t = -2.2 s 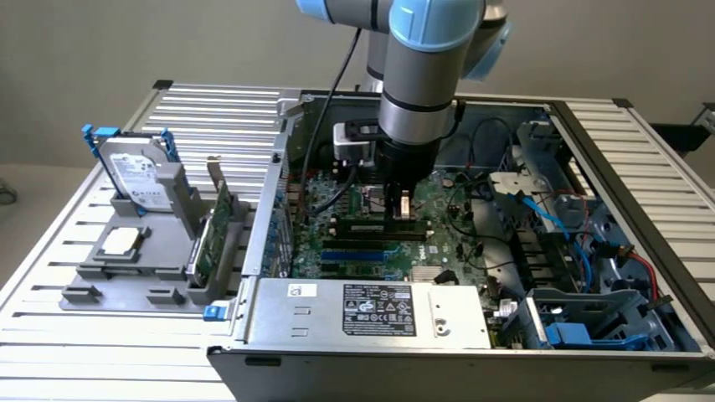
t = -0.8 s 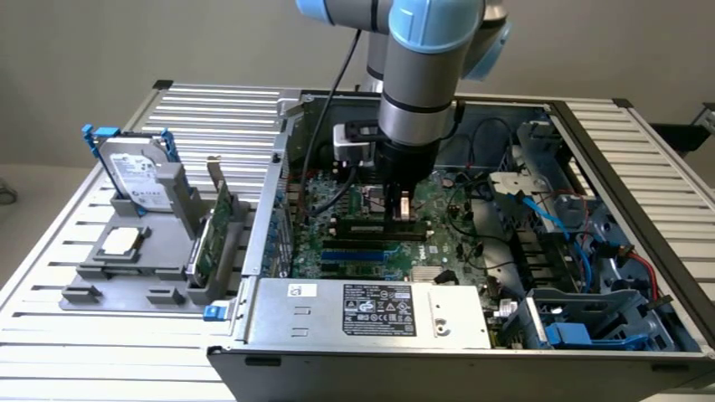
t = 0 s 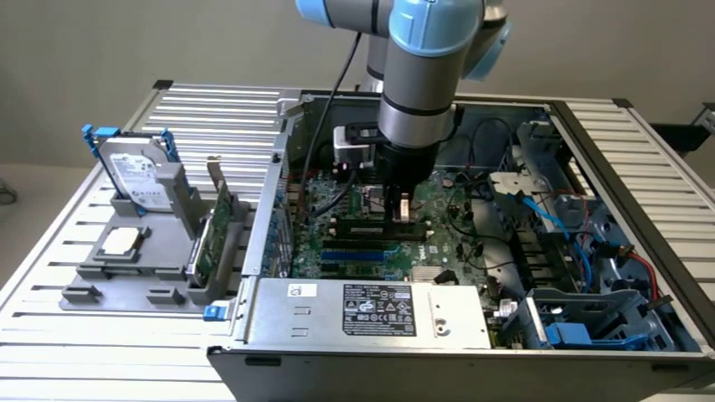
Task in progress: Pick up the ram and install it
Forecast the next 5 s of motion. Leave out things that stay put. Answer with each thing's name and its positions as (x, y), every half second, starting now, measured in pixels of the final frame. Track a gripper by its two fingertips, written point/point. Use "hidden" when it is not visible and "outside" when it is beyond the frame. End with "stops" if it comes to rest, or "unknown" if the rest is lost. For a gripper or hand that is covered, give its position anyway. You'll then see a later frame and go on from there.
gripper: (388, 228)/(389, 230) (386, 225)/(387, 233) (382, 218)/(386, 238) (381, 212)/(385, 236) (382, 205)/(386, 229) (383, 196)/(388, 220) (385, 190)/(389, 214) (386, 189)/(390, 213) (386, 193)/(389, 210) (387, 199)/(388, 204) (388, 201)/(388, 202)

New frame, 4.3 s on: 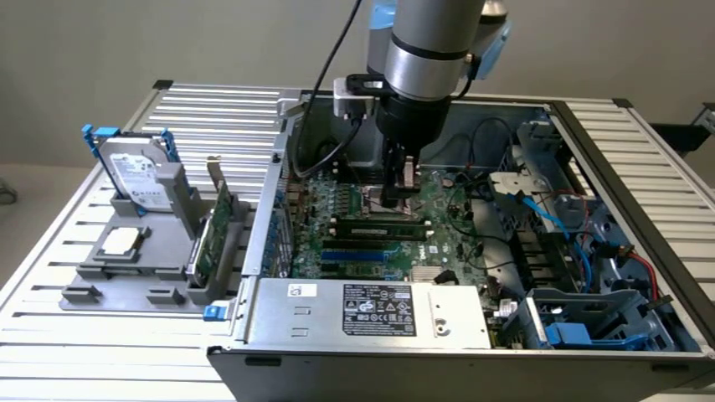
gripper: (387, 197)/(389, 206) (388, 201)/(388, 202) (388, 201)/(388, 202) (388, 201)/(388, 202) (388, 203)/(388, 203) (387, 207)/(387, 207) (386, 211)/(386, 212) (385, 215)/(385, 216) stops

